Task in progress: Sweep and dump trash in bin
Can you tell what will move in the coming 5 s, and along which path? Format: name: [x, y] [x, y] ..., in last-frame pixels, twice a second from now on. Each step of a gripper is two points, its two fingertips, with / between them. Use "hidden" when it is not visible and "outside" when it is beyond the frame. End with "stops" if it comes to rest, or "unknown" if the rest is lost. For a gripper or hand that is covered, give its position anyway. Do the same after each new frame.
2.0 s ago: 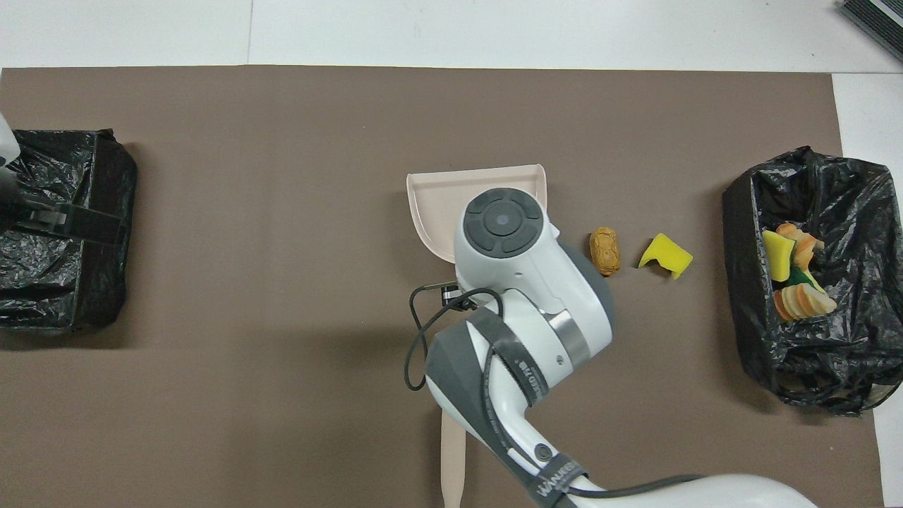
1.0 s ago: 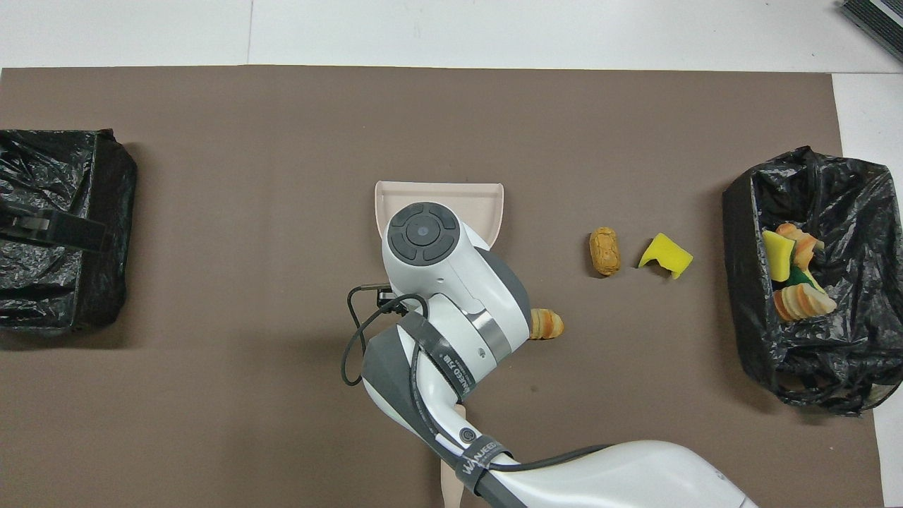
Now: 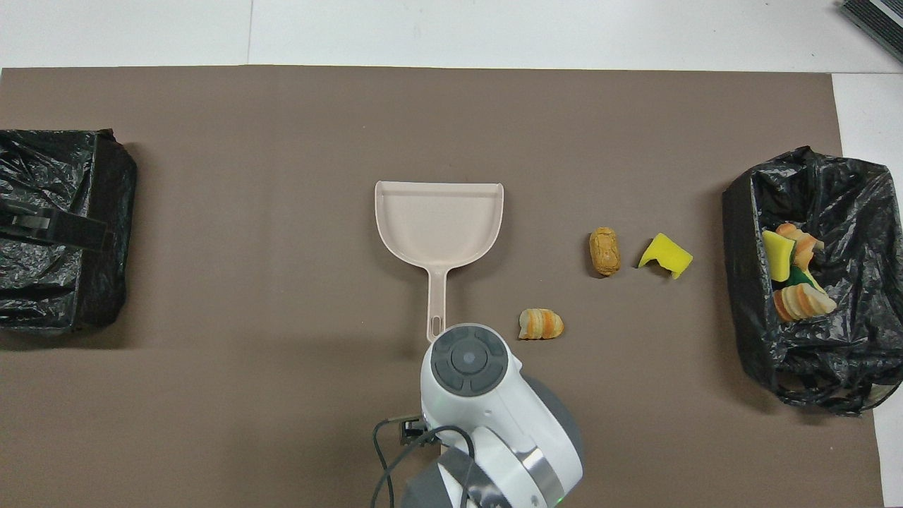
beige hand brush: hidden hidden [453, 483] [453, 483] [460, 471] [498, 434] [591, 352] hidden hidden [660, 308] [664, 313]
yellow sponge piece: [666, 255] [666, 255] [666, 255] [666, 255] [666, 255] [666, 255] [666, 255] [666, 255] [659, 255] [624, 266] [611, 280]
robot's left gripper: [102, 239]/[21, 228] [150, 246]/[70, 233] [178, 253]/[99, 237] [212, 266]/[136, 246] [255, 265]/[183, 244] [329, 241]/[262, 229] [403, 267]/[344, 259] [457, 288]/[403, 287] [453, 291]/[409, 290] [446, 301]/[428, 299] [397, 316]/[380, 307]
robot's right gripper: [482, 431]/[425, 438] outside outside outside outside [555, 437]/[538, 436] [664, 352]/[647, 352] [727, 308]/[711, 310] [716, 318]/[701, 321] [674, 332]/[660, 335] [688, 342]/[674, 347]

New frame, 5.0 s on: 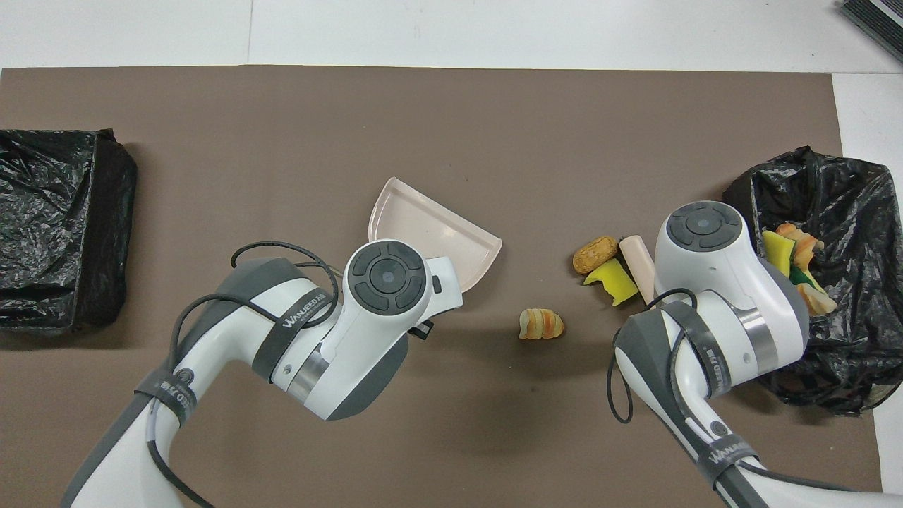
beige dustpan: [429, 257] [424, 277] [422, 300] [435, 323] [433, 325] [421, 322] [412, 320] [419, 315] [420, 312] [411, 306] [411, 306]
beige hand brush: [665, 313] [663, 311] [660, 320] [638, 319] [577, 339] [534, 360] [505, 375] [535, 360] [547, 353] [527, 324] [518, 330]
brown oval nugget: [594, 254] [593, 253] [594, 253] [583, 253] [534, 264] [504, 266] [481, 267] [481, 267] [481, 267] [464, 274] [459, 276]
yellow sponge piece: [611, 281] [610, 278] [610, 281] [597, 283] [544, 298] [495, 316] [459, 331] [475, 325] [481, 322] [480, 323] [473, 327]
striped croissant piece: [540, 325] [540, 325] [540, 325] [540, 325] [523, 331] [485, 350] [451, 364] [445, 358] [442, 354] stops
robot's left gripper: [395, 317]/[378, 308] [369, 335]/[359, 319] [365, 346]/[360, 327] [375, 366]/[367, 348] [371, 371]/[364, 353] [370, 371]/[362, 353] [364, 368]/[356, 350] [356, 362]/[348, 344] stops
robot's right gripper: [688, 342]/[674, 347] [687, 341]/[673, 346] [681, 344]/[666, 347] [655, 346]/[640, 349] [589, 370]/[575, 371] [528, 397]/[514, 399] [514, 411]/[501, 415] [571, 386]/[558, 392] [587, 328]/[574, 336] [545, 349]/[533, 356] [509, 375]/[497, 382]

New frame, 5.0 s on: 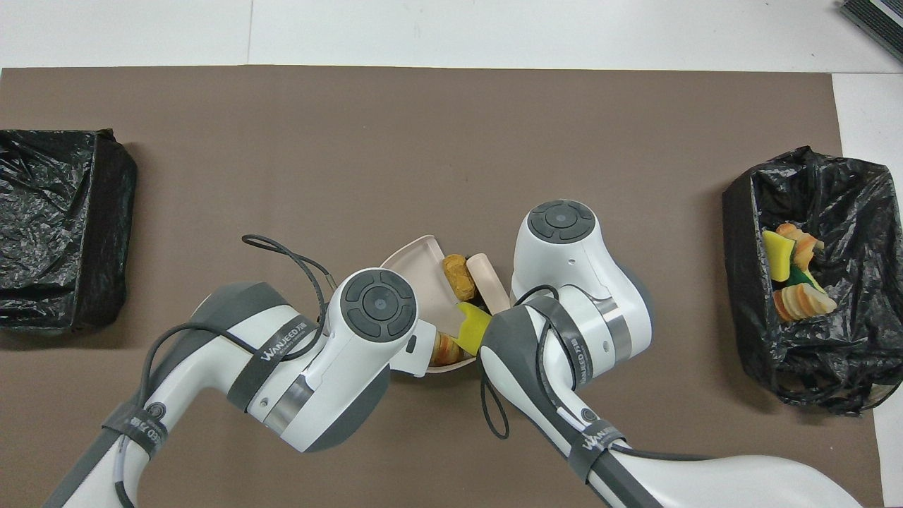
beige dustpan: [411, 306] [404, 302] [333, 269] [216, 242] [69, 229] [0, 223] hidden hidden hidden [69, 240] [203, 231]
beige hand brush: [518, 330] [512, 333] [546, 322] [531, 342] [464, 399] [425, 439] [425, 446] hidden [425, 446] stops
brown oval nugget: [459, 277] [418, 288] [355, 252] [245, 223] [94, 212] [17, 210] hidden [58, 226] [54, 233] hidden hidden
yellow sponge piece: [473, 327] [441, 336] [371, 308] [260, 286] [111, 275] [34, 272] [1, 283] [16, 295] stops
striped croissant piece: [440, 349] hidden [296, 282] [219, 273] [73, 262] [0, 258] hidden [48, 306] [48, 305] hidden [48, 305]
robot's left gripper: [353, 356]/[344, 339] [329, 334]/[324, 316] [272, 301]/[268, 280] [117, 274]/[113, 251] outside outside outside outside outside outside [229, 292]/[211, 279]
robot's right gripper: [510, 375]/[497, 382] [552, 348]/[539, 353] [572, 345]/[557, 346] [554, 360]/[539, 361] [468, 440]/[453, 441] [441, 481]/[426, 483] [436, 486]/[420, 487] [458, 441]/[402, 440] [556, 321]/[500, 321] [666, 251]/[607, 251] [789, 224]/[723, 214]

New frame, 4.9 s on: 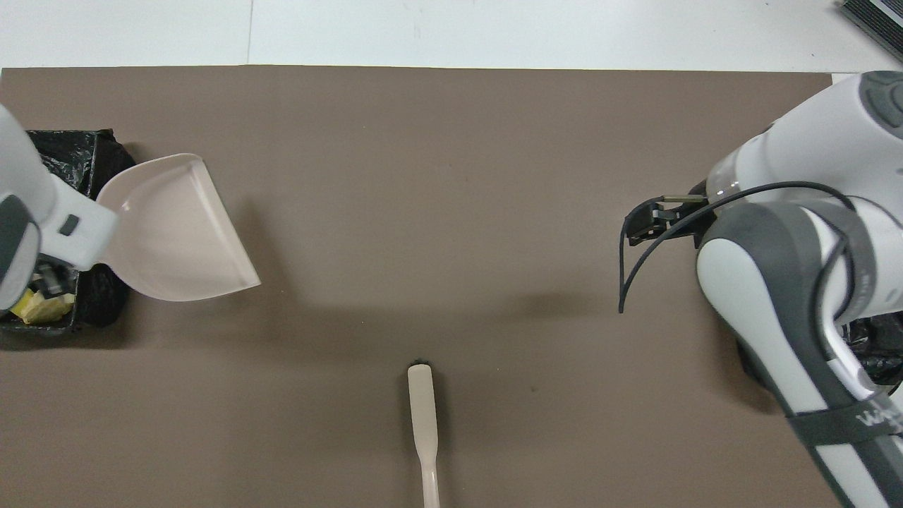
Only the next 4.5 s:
beige dustpan: [158, 231] [331, 229] [413, 226] [435, 233] stops
robot's left gripper: [175, 286]/[160, 269] [343, 291]/[323, 286] [422, 276]/[404, 274] [436, 280]/[415, 277] [431, 288]/[375, 282] [270, 271]/[205, 272] [165, 303]/[98, 295] [83, 271]/outside [65, 257]/outside [42, 258]/outside
robot's right gripper: [763, 228]/[700, 219] [844, 238]/[771, 227] [856, 248]/[782, 236] [852, 248]/[778, 237] stops

